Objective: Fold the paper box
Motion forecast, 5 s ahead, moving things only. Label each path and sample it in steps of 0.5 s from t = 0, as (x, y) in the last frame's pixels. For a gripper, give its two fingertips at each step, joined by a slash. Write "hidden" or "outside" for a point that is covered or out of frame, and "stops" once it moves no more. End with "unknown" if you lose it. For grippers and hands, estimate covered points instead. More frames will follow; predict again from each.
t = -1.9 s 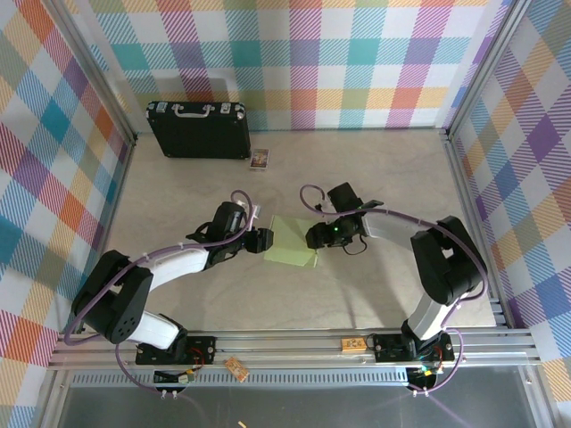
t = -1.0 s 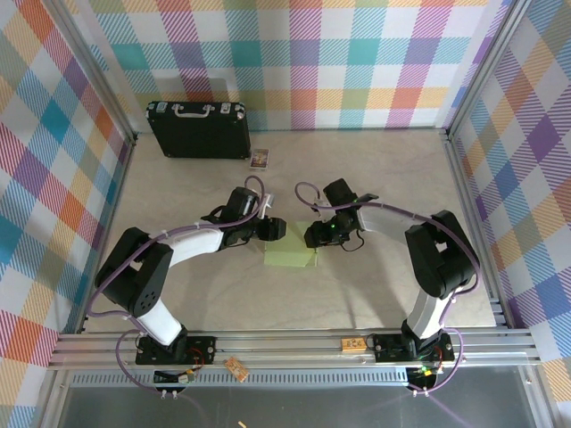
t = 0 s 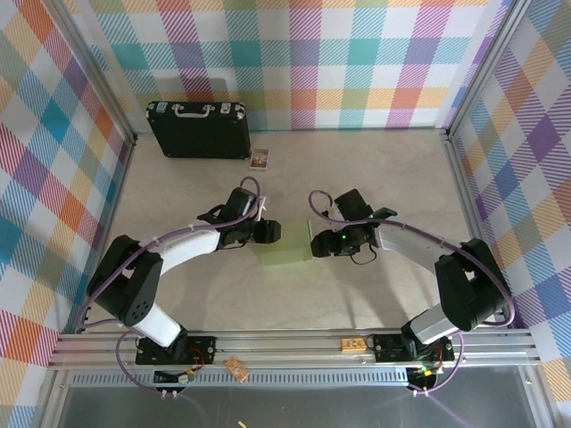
light green paper box: (285, 243) (285, 247) (285, 251) (285, 256) (285, 257) (288, 258) (290, 259) (288, 256) (287, 251) stops
robot's left gripper: (264, 231)/(278, 232) (257, 232)/(272, 233) (260, 254)/(274, 254) (248, 235)/(269, 236) (248, 245)/(268, 247) (252, 254)/(271, 256) (252, 255)/(271, 257) (255, 256)/(273, 257) (259, 255)/(275, 256) stops
robot's right gripper: (314, 253)/(328, 251) (311, 247)/(325, 246) (315, 244)/(331, 243) (316, 232)/(332, 232) (317, 246)/(331, 247) (314, 251)/(325, 252) (315, 253)/(323, 253) (311, 248)/(319, 249) (309, 239)/(318, 240) (313, 239)/(321, 239) (317, 238)/(325, 238)

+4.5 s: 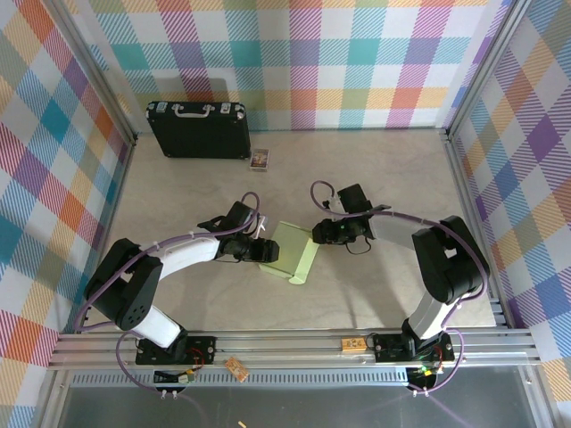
light green paper box: (289, 251) (291, 251) (292, 251) (291, 249) (290, 247) (291, 245) (289, 243) (279, 241) (271, 242) stops
robot's left gripper: (260, 255)/(276, 255) (261, 254)/(277, 255) (262, 253)/(277, 254) (264, 252)/(278, 253) (265, 252)/(279, 253) (264, 250)/(278, 252) (263, 246)/(278, 249) (244, 224)/(264, 228) (247, 218)/(267, 224) (235, 228)/(258, 231) (234, 249)/(256, 249)
robot's right gripper: (313, 239)/(321, 239) (317, 238)/(325, 238) (323, 239)/(329, 239) (318, 235)/(321, 236) (312, 231)/(316, 232) (317, 217)/(323, 218) (312, 225)/(316, 226) (302, 247)/(307, 247) (303, 246)/(309, 245) (293, 254)/(307, 252) (294, 257)/(310, 255)

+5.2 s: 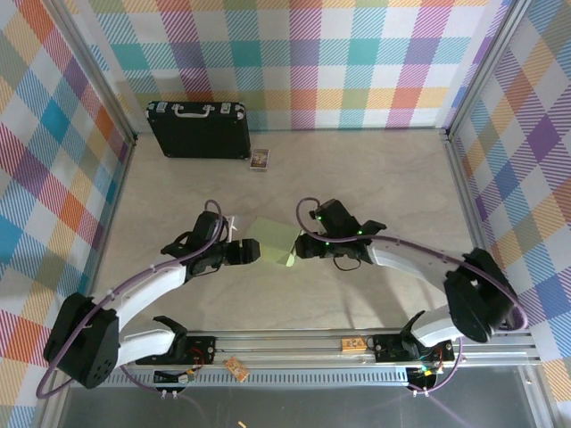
robot's left gripper: (237, 251)/(257, 250) (225, 244)/(247, 241) (236, 242)/(254, 240) (245, 253)/(259, 250) (240, 259)/(256, 256) (242, 253)/(256, 251) (245, 253)/(259, 252) (249, 258)/(261, 257) (249, 260)/(261, 259) stops
robot's right gripper: (300, 248)/(318, 246) (317, 240)/(343, 239) (286, 252)/(308, 252) (286, 250)/(306, 248) (292, 254)/(310, 251) (292, 258)/(306, 257) (292, 259)/(303, 258) stops

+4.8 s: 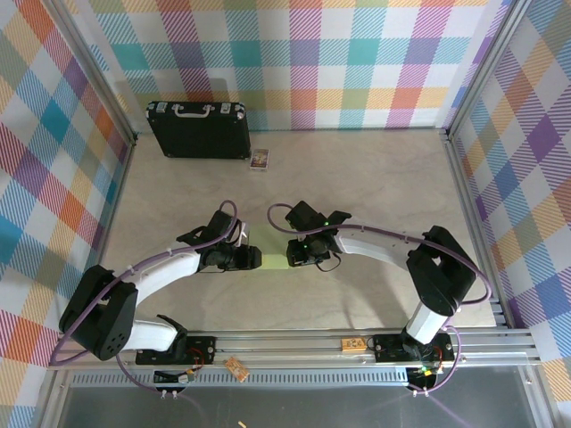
robot's left gripper: (246, 262)/(259, 261) (246, 263)/(259, 262) (246, 263)/(259, 262) (246, 263)/(259, 262) (247, 262)/(261, 261) (247, 263)/(260, 263) (246, 262)/(260, 262) (246, 262)/(259, 261) (245, 261)/(258, 261) (238, 258)/(252, 256) (236, 256)/(249, 254)
robot's right gripper: (293, 261)/(302, 260) (290, 265)/(299, 263) (290, 264)/(298, 263) (291, 261)/(298, 260) (292, 261)/(299, 260) (293, 260)/(300, 259) (293, 253)/(306, 250) (282, 220)/(292, 217) (277, 217)/(286, 214) (287, 227)/(296, 224) (292, 237)/(301, 234)

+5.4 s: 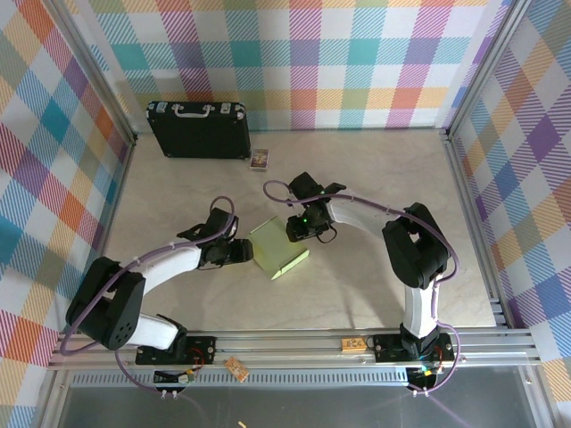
light green paper box: (277, 247) (276, 247) (277, 247) (279, 246) (282, 245) (284, 244) (285, 244) (285, 243) stops
robot's left gripper: (232, 255)/(248, 252) (253, 270)/(255, 270) (272, 275)/(274, 274) (277, 272)/(279, 272) (283, 269)/(286, 268) (284, 268)/(288, 267) (279, 269)/(284, 268) (253, 268)/(261, 266) (230, 224)/(239, 220) (231, 226)/(240, 222) (239, 224)/(248, 220)
robot's right gripper: (293, 238)/(302, 235) (293, 238)/(303, 235) (293, 238)/(302, 236) (294, 237)/(303, 235) (294, 235)/(303, 233) (294, 234)/(302, 233) (300, 238)/(309, 236) (301, 236)/(316, 232) (277, 278)/(286, 274) (306, 259)/(314, 257) (315, 246)/(323, 245)

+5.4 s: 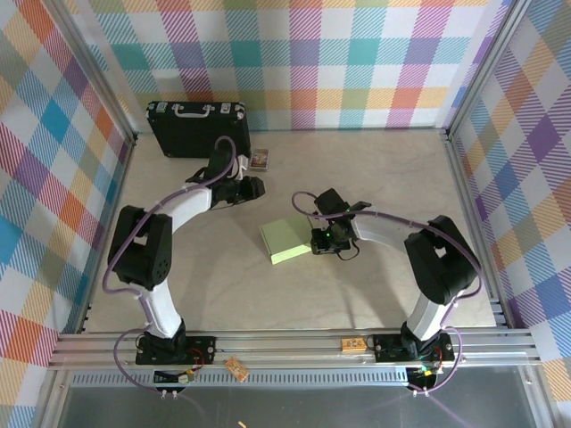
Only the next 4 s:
robot's left gripper: (254, 194)/(264, 191) (256, 230)/(265, 227) (257, 237)/(267, 233) (267, 246)/(276, 243) (267, 252)/(276, 249) (268, 252)/(275, 249) (267, 249)/(274, 246) (268, 248)/(277, 244) (256, 259)/(268, 255)
robot's right gripper: (317, 250)/(321, 250) (312, 228)/(317, 228) (314, 251)/(318, 252) (306, 256)/(308, 257) (306, 263)/(308, 264) (300, 263)/(301, 263) (297, 260)/(298, 261) (299, 257)/(300, 259) (313, 244)/(315, 246)

